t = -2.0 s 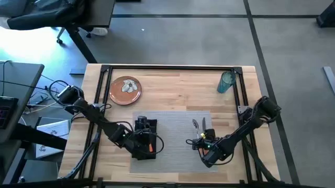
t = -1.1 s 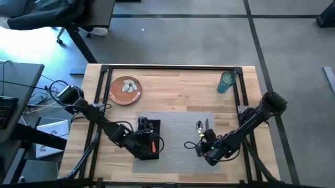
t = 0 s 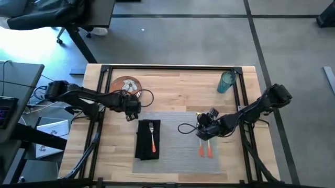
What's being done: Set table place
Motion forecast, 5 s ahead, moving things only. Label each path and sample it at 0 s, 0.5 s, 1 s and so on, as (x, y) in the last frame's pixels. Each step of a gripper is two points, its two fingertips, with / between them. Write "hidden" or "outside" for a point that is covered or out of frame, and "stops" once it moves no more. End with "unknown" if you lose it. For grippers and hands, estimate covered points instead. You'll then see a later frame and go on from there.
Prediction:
brown plate with flower pattern: (125, 90) (125, 90) (126, 87) (147, 98) (169, 117) (177, 129) (177, 132) stops
left gripper: (128, 105)/(134, 108) (127, 101)/(130, 105) (126, 99)/(129, 101) (141, 106)/(143, 108) (158, 125)/(160, 127) (165, 137)/(167, 139) (164, 139)/(167, 142) (161, 139)/(167, 142) (154, 134)/(160, 137) (148, 128)/(153, 131) (144, 125)/(148, 128)
right gripper: (199, 126)/(206, 125) (200, 127)/(207, 126) (200, 129)/(207, 128) (206, 129)/(211, 126) (210, 130)/(215, 126) (211, 132)/(216, 127) (211, 132)/(216, 127) (212, 129)/(217, 124) (216, 110)/(221, 106) (220, 92)/(225, 89) (220, 85)/(224, 82)

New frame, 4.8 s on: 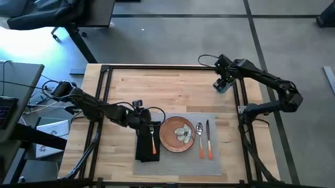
teal cup: (226, 82) (219, 90) (212, 98) (210, 99) (211, 98) (211, 98) (213, 98) (217, 100) (219, 99) stops
left gripper: (143, 125)/(148, 128) (144, 125)/(149, 127) (145, 124)/(150, 127) (145, 123)/(150, 126) (143, 115)/(146, 118) (138, 105)/(138, 107) (134, 104)/(134, 105) stops
right gripper: (222, 81)/(227, 78) (216, 90)/(220, 87) (209, 99)/(212, 96) (207, 100)/(211, 96) (207, 99)/(209, 95) (206, 102)/(207, 98) (208, 107)/(208, 106) (209, 110)/(209, 108) (210, 109)/(210, 107) (214, 109)/(215, 103) (216, 108)/(218, 100)

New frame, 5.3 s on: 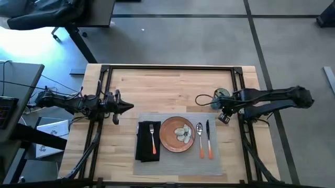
right gripper: (216, 107)/(219, 99) (213, 103)/(217, 95) (207, 108)/(209, 104) (206, 112)/(206, 110) stops

